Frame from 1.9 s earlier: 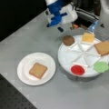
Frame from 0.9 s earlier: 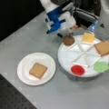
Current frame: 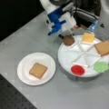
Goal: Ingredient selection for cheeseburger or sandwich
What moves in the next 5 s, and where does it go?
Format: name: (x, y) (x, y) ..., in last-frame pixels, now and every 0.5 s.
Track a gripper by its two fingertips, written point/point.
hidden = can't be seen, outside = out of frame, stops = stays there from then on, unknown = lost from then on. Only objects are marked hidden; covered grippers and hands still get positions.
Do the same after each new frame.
brown burger patty: (69, 41) (69, 41) (69, 41) (69, 41) (69, 40) (69, 40) (65, 39) (60, 36) (52, 41) (43, 47) (37, 53)
gripper: (64, 39)/(73, 36) (65, 40)/(73, 37) (66, 40)/(74, 37) (66, 38)/(74, 35) (67, 38)/(73, 35) (70, 37)/(70, 37) (67, 37)/(67, 36) (62, 34)/(62, 34) (54, 35)/(54, 34) (45, 43)/(45, 43) (37, 53)/(37, 53)

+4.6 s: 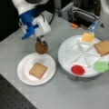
brown burger patty: (42, 48) (36, 55) (31, 62) (29, 67) (30, 68) (33, 68) (33, 68) (33, 68) (34, 68) (35, 68) (36, 71)
gripper: (43, 45)/(43, 45) (36, 54)/(36, 54) (33, 59)/(34, 59) (30, 65)/(31, 65) (31, 65)/(32, 65) (34, 64)/(34, 64) (34, 64)/(35, 64) (35, 64)/(35, 64) (35, 65)/(35, 65) (36, 65)/(37, 65) (34, 65)/(40, 65)

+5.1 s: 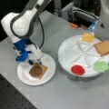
gripper: (34, 65)/(40, 65) (33, 65)/(40, 65) (33, 64)/(40, 65) (32, 63)/(40, 64) (36, 56)/(44, 58) (45, 49)/(54, 52) (66, 33)/(78, 38) (85, 34)/(99, 41) (80, 39)/(93, 46) (77, 43)/(90, 50) (78, 44)/(91, 51)

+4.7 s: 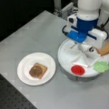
green lettuce leaf: (101, 67) (101, 67) (101, 67) (101, 67) (101, 67) (101, 67) (101, 67) (101, 67) (103, 63) (105, 59) (106, 55)
red tomato slice: (78, 70) (78, 70) (78, 70) (78, 70) (78, 70) (78, 70) (78, 70) (78, 70) (83, 70) (89, 70) (94, 69)
gripper: (77, 43)/(90, 50) (79, 44)/(91, 51) (79, 46)/(91, 53) (78, 49)/(90, 56) (78, 49)/(90, 56) (80, 49)/(91, 57) (79, 50)/(91, 57) (78, 50)/(90, 58) (76, 52)/(90, 56) (75, 53)/(90, 55) (75, 54)/(90, 53)

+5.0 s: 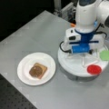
green lettuce leaf: (106, 55) (106, 53) (105, 51) (104, 48) stops
red tomato slice: (94, 69) (97, 68) (99, 67) (102, 65) stops
gripper: (75, 54)/(90, 53) (76, 55)/(90, 52) (77, 57)/(89, 51) (76, 57)/(88, 52) (76, 57)/(88, 52) (75, 57)/(88, 52) (70, 53)/(84, 49) (69, 52)/(84, 47) (67, 46)/(84, 45) (65, 37)/(80, 41) (64, 34)/(77, 39)

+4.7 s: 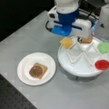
gripper: (64, 36)/(78, 40) (64, 31)/(76, 37) (60, 28)/(71, 32) (57, 30)/(68, 34) (58, 36)/(69, 39) (58, 38)/(68, 39) (62, 41)/(71, 41) (63, 42)/(72, 42) (64, 41)/(72, 40) (64, 40)/(72, 38) (65, 40)/(73, 38)

